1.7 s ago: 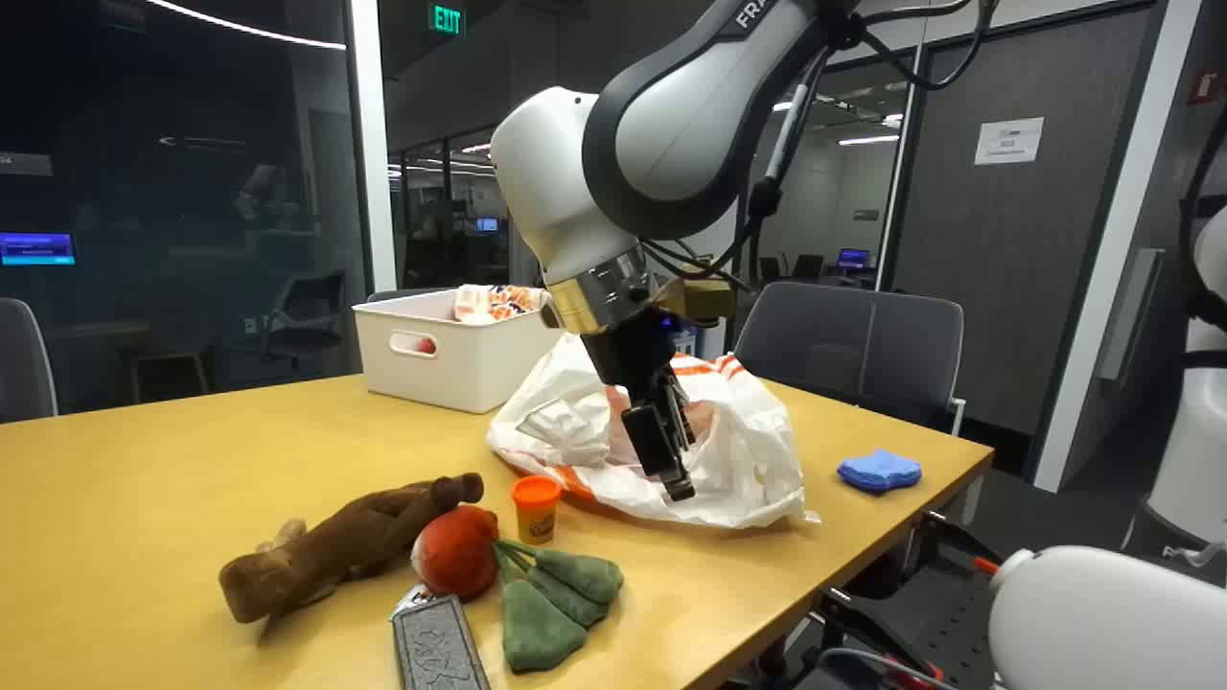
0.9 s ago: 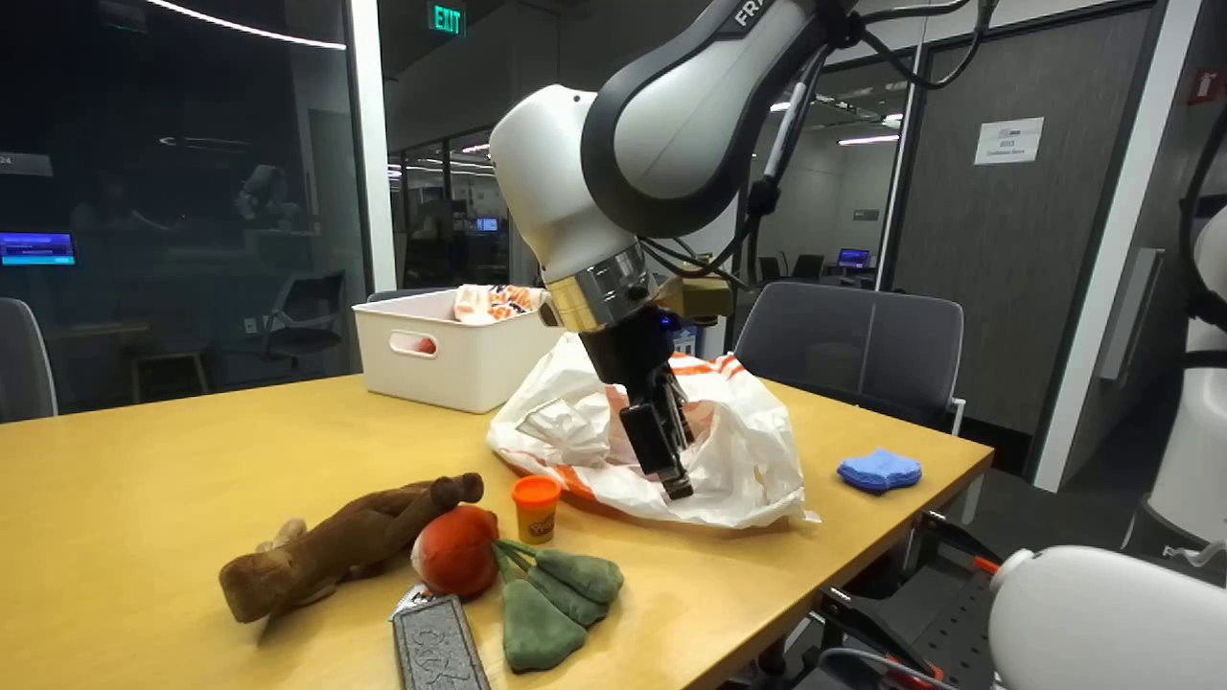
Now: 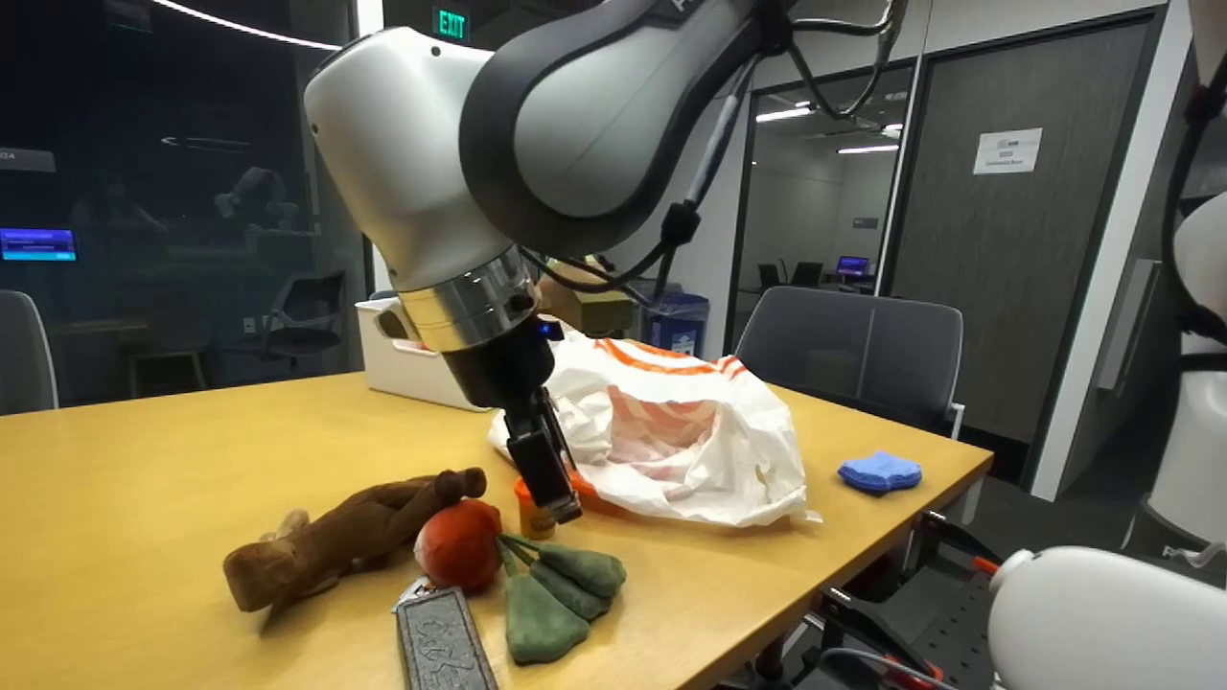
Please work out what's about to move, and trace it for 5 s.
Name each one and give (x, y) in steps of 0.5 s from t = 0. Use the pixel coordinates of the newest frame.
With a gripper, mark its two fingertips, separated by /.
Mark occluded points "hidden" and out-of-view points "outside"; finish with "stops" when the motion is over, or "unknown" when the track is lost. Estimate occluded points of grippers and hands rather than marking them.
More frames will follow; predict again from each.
small orange Play-Doh tub: (537, 510) (537, 510) (537, 510) (539, 510) (560, 458) (600, 409) (652, 364) (664, 410) (661, 443) stops
gripper: (553, 450)/(568, 511) (522, 436)/(556, 478) (530, 466)/(571, 499) (539, 507)/(565, 526) (562, 475)/(585, 495) (597, 383)/(614, 406) (666, 361)/(677, 382) (682, 401)/(691, 426) (647, 390)/(663, 439) (537, 422)/(566, 482) (404, 456)/(453, 516)

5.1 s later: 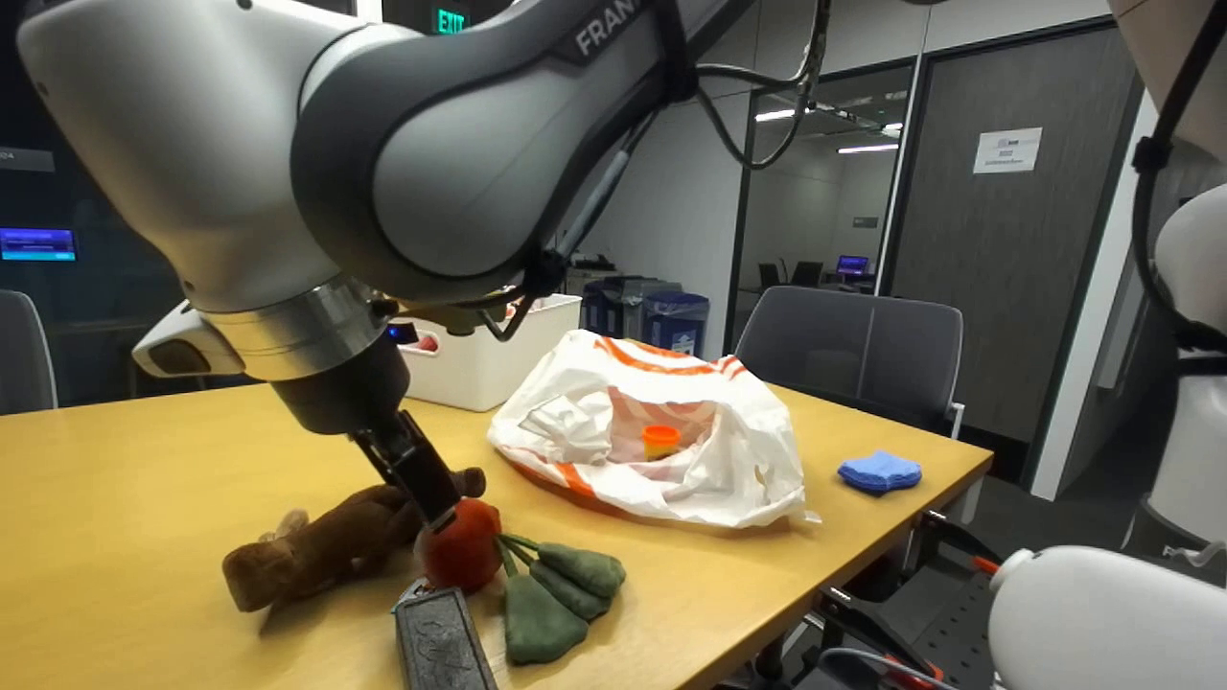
brown plush animal: (349, 542) (349, 542) (347, 542) (344, 534) (351, 473) (507, 419) (643, 433) (690, 435) (679, 421) (668, 404) (662, 425)
gripper: (390, 461)/(442, 516) (374, 474)/(426, 520) (371, 504)/(395, 527) (372, 509)/(378, 515) (387, 442)/(391, 450) (552, 359)/(555, 367) (683, 404)/(684, 412) (701, 427)/(702, 434) (672, 408)/(672, 416) (674, 390)/(673, 399) (631, 382)/(624, 427)

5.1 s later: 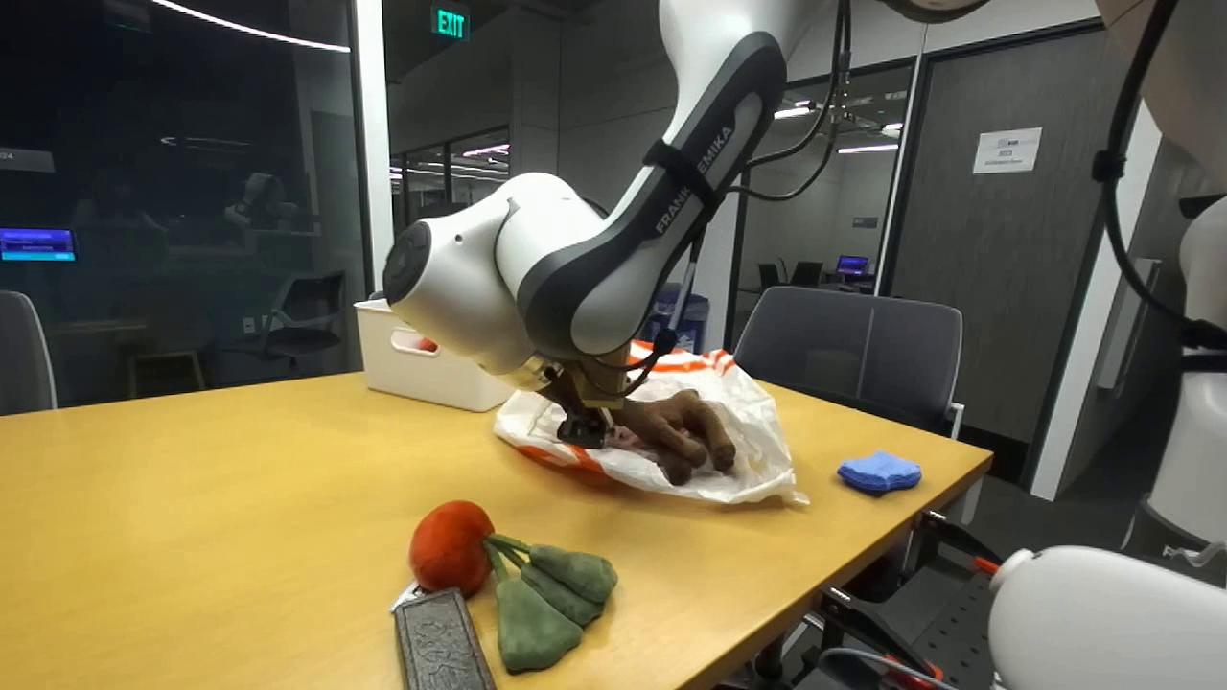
red plush radish with green leaves: (510, 583) (510, 583) (491, 586) (458, 595) (452, 607) (443, 612) (422, 587) (406, 558) (455, 466) (559, 413) (635, 401)
dark gray whiteboard eraser: (445, 652) (445, 652) (443, 653) (438, 658) (428, 667) (427, 668) (460, 634) (489, 601) (464, 590) stops
gripper: (621, 382)/(614, 431) (551, 396)/(550, 470) (470, 463)/(481, 539) (443, 507)/(467, 573) (447, 531)/(491, 577) (392, 557)/(442, 604) (373, 577)/(399, 608) (378, 541)/(385, 552) (433, 432)/(437, 443) (539, 365)/(542, 376) (663, 340)/(665, 350)

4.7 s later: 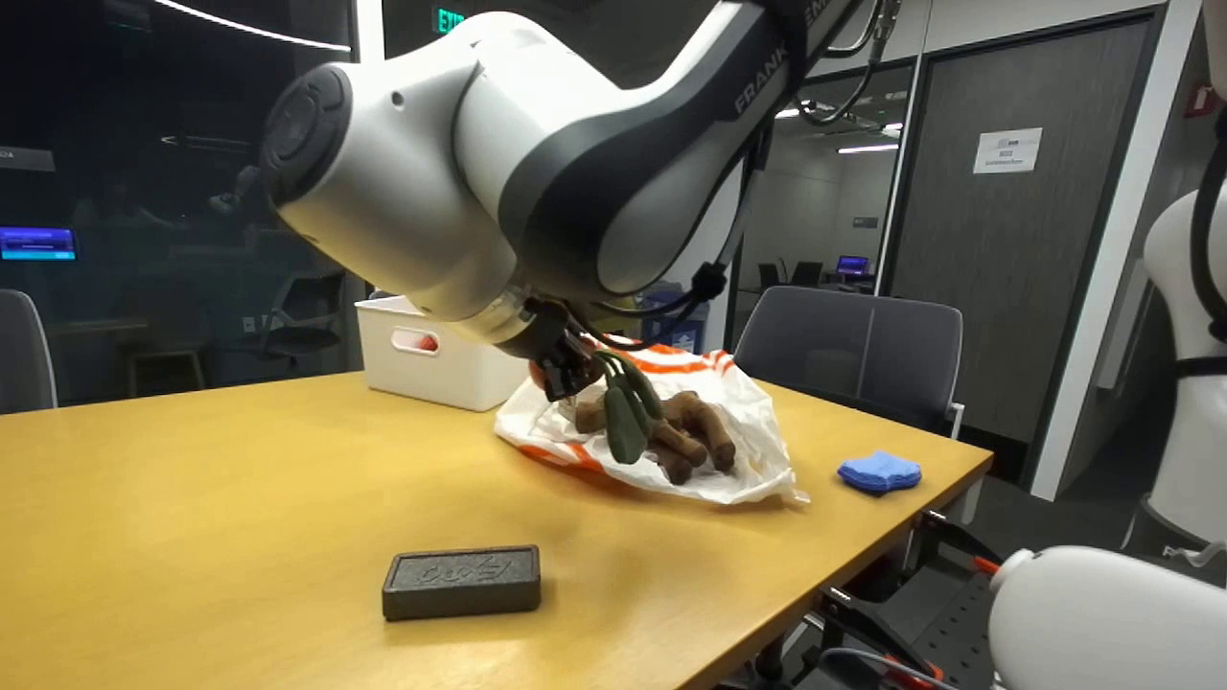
red plush radish with green leaves: (596, 397) (655, 403) (687, 417) (663, 438) (664, 439) (661, 447) stops
gripper: (582, 355)/(584, 365) (690, 338)/(691, 349) (661, 385)/(661, 394) (621, 410)/(619, 420) (650, 397)/(647, 416) (631, 394)/(621, 446) (619, 396)/(607, 455) (540, 417)/(535, 484) (488, 477)/(495, 551) (490, 542)/(522, 599) (498, 570)/(524, 607)

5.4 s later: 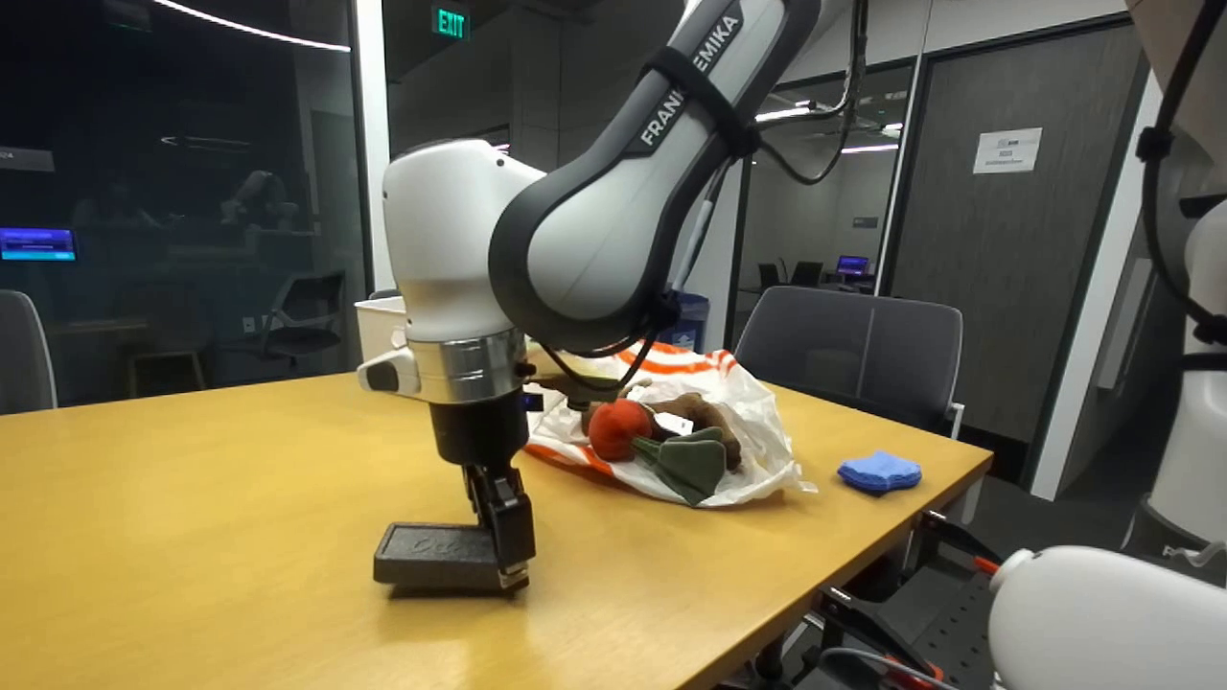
dark gray whiteboard eraser: (451, 558) (483, 425) (583, 365) (679, 352) (723, 366) (704, 395) (695, 404) stops
gripper: (495, 545)/(514, 582) (522, 424)/(525, 461) (618, 363)/(614, 400) (719, 343)/(710, 381) (758, 357)/(746, 397) (726, 376)/(713, 419) (703, 373)/(683, 432) (613, 365)/(601, 438) (600, 368)/(590, 443) (554, 323)/(530, 390) (568, 319)/(534, 371)

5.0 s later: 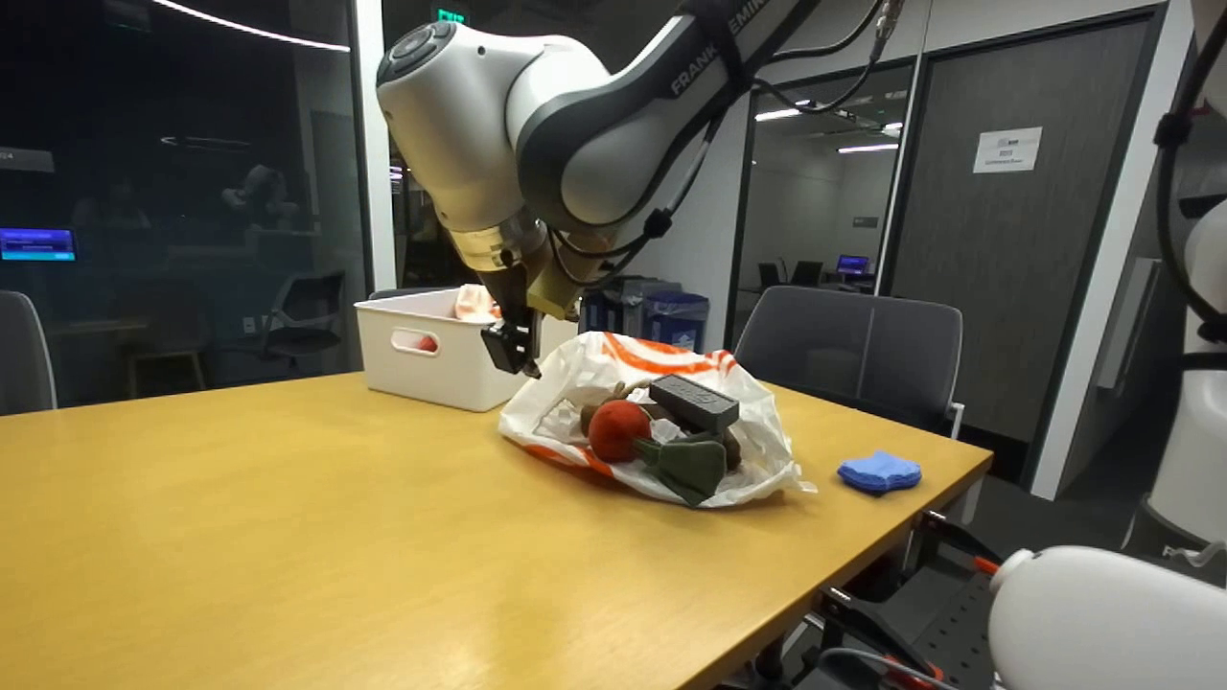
red plush radish with green leaves: (658, 452) (658, 452) (658, 452) (658, 452) (658, 452) (658, 452) (658, 452) (660, 459) (660, 466) (667, 472) (672, 485)
white and orange plastic bag: (652, 424) (652, 424) (652, 424) (652, 424) (652, 424) (652, 426) (652, 426) (634, 428) (623, 430) stops
gripper: (568, 319)/(534, 371) (563, 360)/(525, 409) (555, 360)/(514, 399) (576, 386)/(533, 419) (587, 401)/(546, 434) (584, 407)/(551, 433) (573, 423)/(563, 431) (541, 444)/(539, 445) (545, 451)/(543, 452) (545, 436)/(544, 435) (542, 409)/(541, 407)

